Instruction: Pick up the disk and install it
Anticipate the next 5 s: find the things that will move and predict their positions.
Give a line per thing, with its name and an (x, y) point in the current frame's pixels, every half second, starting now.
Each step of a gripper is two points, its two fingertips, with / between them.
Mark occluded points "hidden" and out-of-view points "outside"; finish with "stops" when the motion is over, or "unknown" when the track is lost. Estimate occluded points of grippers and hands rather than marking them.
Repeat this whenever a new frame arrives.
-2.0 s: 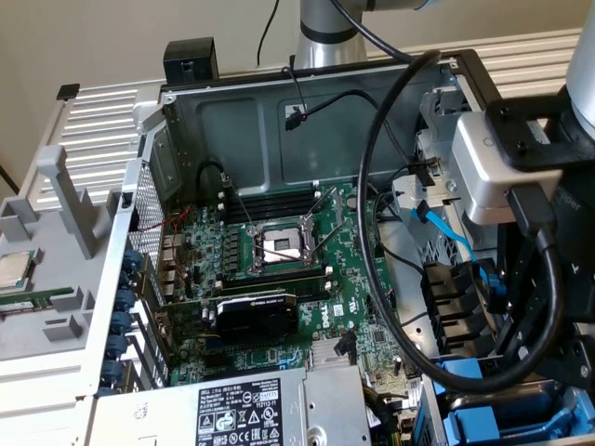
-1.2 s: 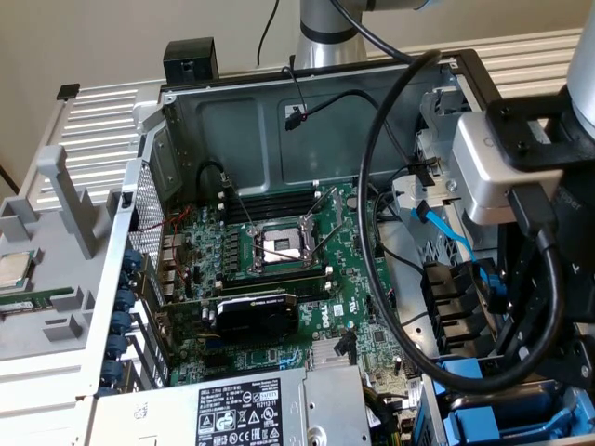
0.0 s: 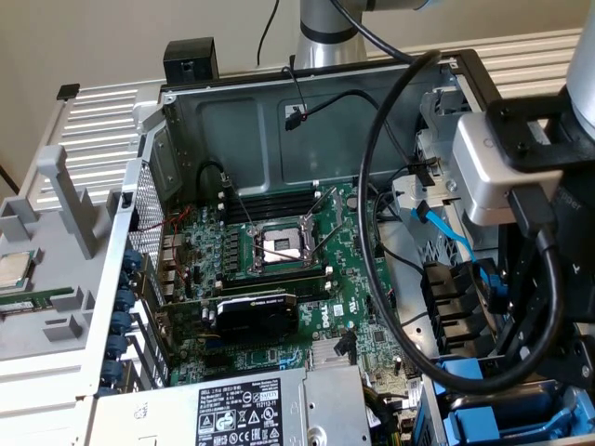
black two-finger gripper: (500, 371)/(512, 380) (499, 371)/(511, 380) (498, 372)/(510, 381) (497, 372)/(509, 381) (497, 372)/(509, 381) (497, 372)/(509, 381) (498, 372)/(510, 381) (499, 371)/(511, 380) (503, 364)/(515, 374) (511, 352)/(523, 361) (519, 344)/(531, 353)

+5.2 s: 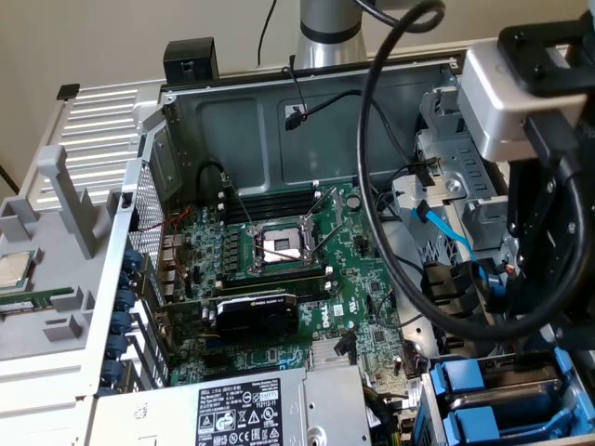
black two-finger gripper: (522, 340)/(535, 349) (528, 335)/(540, 344) (532, 330)/(544, 339) (534, 326)/(547, 335) (539, 313)/(551, 322) (545, 296)/(557, 304) (542, 286)/(554, 293) (536, 279)/(548, 286) (529, 274)/(541, 281) (522, 269)/(534, 275) (517, 265)/(529, 271)

